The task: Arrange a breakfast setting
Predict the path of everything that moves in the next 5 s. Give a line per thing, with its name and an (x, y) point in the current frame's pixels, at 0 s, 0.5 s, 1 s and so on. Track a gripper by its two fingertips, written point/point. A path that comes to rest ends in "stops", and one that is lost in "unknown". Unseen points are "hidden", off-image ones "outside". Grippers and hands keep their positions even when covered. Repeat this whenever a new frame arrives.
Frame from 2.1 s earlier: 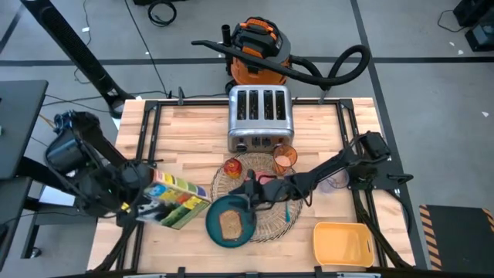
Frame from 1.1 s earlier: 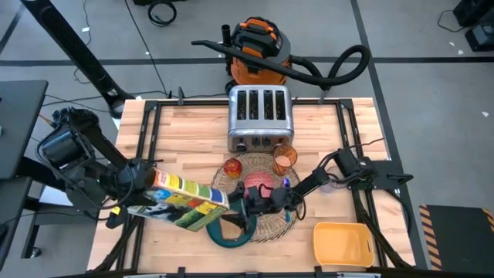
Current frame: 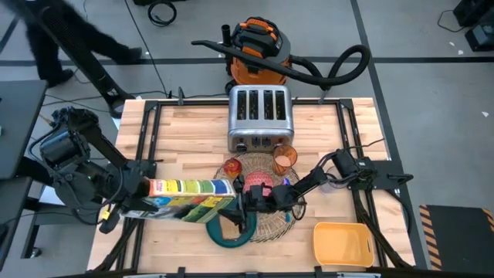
colorful cereal box: (184, 199) (184, 201) (188, 192) (190, 193) (191, 194) (197, 197) (210, 204) (248, 210) (293, 205) (310, 191) (311, 186)
robot's left gripper: (161, 210)/(161, 210) (162, 208)/(162, 208) (164, 206)/(164, 206) (163, 207)/(163, 207) (166, 203)/(166, 203) (165, 202)/(165, 204) (159, 202)/(156, 212) (164, 196)/(162, 207) (193, 192)/(195, 201) (213, 187)/(215, 196) (218, 192)/(219, 200)
robot's right gripper: (217, 208)/(216, 189) (217, 214)/(214, 193) (214, 195)/(215, 174) (215, 206)/(211, 183) (212, 203)/(210, 185) (212, 200)/(210, 186) (223, 209)/(222, 194) (270, 215)/(267, 200) (315, 213)/(310, 197) (331, 201)/(328, 187) (328, 195)/(329, 181)

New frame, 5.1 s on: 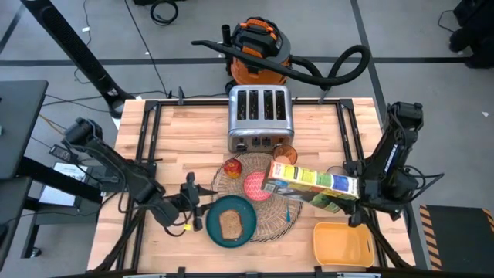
colorful cereal box: (310, 185) (306, 191) (303, 196) (299, 198) (294, 192) stops
robot's right gripper: (327, 196)/(328, 182) (321, 203)/(324, 189) (315, 208)/(319, 195) (311, 209)/(315, 196) (308, 204)/(312, 191) (309, 201)/(312, 191) (311, 202)/(315, 191) (312, 203)/(315, 192) (310, 202)/(314, 192) (311, 202)/(315, 192) (309, 199)/(313, 189)

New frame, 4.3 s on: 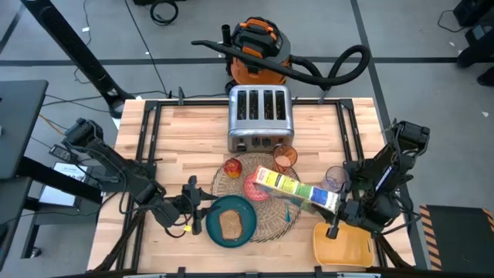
colorful cereal box: (296, 192) (296, 191) (295, 190) (293, 196) (290, 208) (284, 202) (282, 199) (281, 197) (282, 196) (289, 194) (294, 195)
robot's right gripper: (311, 203)/(314, 193) (311, 201)/(314, 191) (309, 200)/(313, 190) (313, 208)/(317, 197) (304, 223)/(307, 212) (300, 216)/(302, 207) (301, 212)/(302, 202) (299, 206)/(299, 196) (300, 205)/(299, 195) (304, 202)/(305, 191) (311, 202)/(313, 191)

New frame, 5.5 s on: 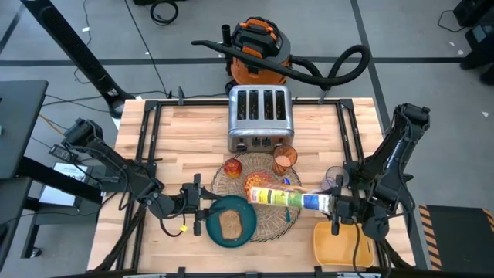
colorful cereal box: (289, 196) (291, 194) (292, 193) (295, 190) (303, 188) (307, 187) (307, 189) (305, 191) (313, 185) (332, 176) (321, 173)
robot's left gripper: (225, 198)/(225, 208) (225, 198)/(225, 208) (225, 199)/(225, 208) (224, 200)/(225, 209) (224, 203)/(224, 213) (223, 199)/(223, 210) (223, 199)/(223, 210) (223, 200)/(223, 211) (215, 216)/(213, 227) (225, 192)/(225, 205) (237, 179)/(235, 199)
robot's right gripper: (309, 204)/(310, 194) (309, 201)/(310, 191) (310, 199)/(311, 189) (313, 198)/(314, 188) (317, 196)/(319, 186) (323, 195)/(325, 185) (323, 196)/(325, 186) (320, 200)/(321, 189) (331, 193)/(330, 182) (353, 181)/(349, 169) (369, 179)/(365, 165)

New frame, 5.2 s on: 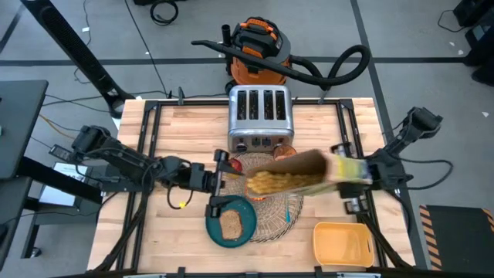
colorful cereal box: (309, 174) (291, 176) (291, 179) (288, 174) (286, 171) (277, 167) (276, 161) (247, 144) (196, 112) (176, 105) (170, 103)
robot's left gripper: (246, 176)/(243, 197) (261, 187)/(255, 210) (265, 168)/(264, 191) (264, 156)/(265, 179) (266, 158)/(264, 181) (266, 156)/(263, 180) (263, 162)/(262, 171) (241, 142)/(242, 150) (188, 110)/(193, 115) (172, 115)/(178, 116) (164, 110)/(170, 110)
robot's right gripper: (342, 181)/(339, 167) (313, 185)/(311, 170) (328, 189)/(328, 174) (307, 184)/(308, 170) (312, 192)/(312, 177) (303, 179)/(304, 165) (298, 175)/(300, 156) (294, 182)/(306, 155) (301, 194)/(311, 169) (300, 205)/(308, 178) (301, 208)/(308, 181)

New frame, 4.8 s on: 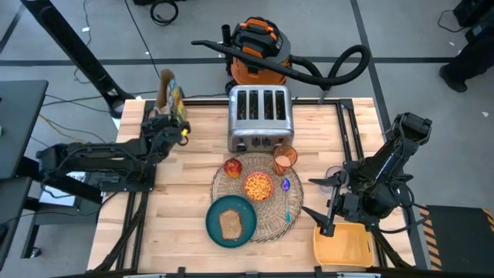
robot's left gripper: (168, 112)/(173, 112) (165, 111)/(177, 112) (162, 116)/(175, 118) (156, 113)/(170, 116) (163, 106)/(173, 112) (210, 144)/(212, 159) (212, 161)/(212, 174) (207, 155)/(207, 158) (200, 158)/(200, 158) (196, 165)/(196, 165) (197, 162)/(197, 162)
robot's right gripper: (301, 206)/(308, 179) (304, 211)/(310, 184) (306, 213)/(312, 185) (308, 215)/(313, 187) (327, 224)/(323, 193) (306, 205)/(301, 181) (298, 172)/(297, 161) (309, 152)/(309, 151) (312, 156)/(312, 156) (308, 166)/(308, 166) (307, 162)/(307, 162)

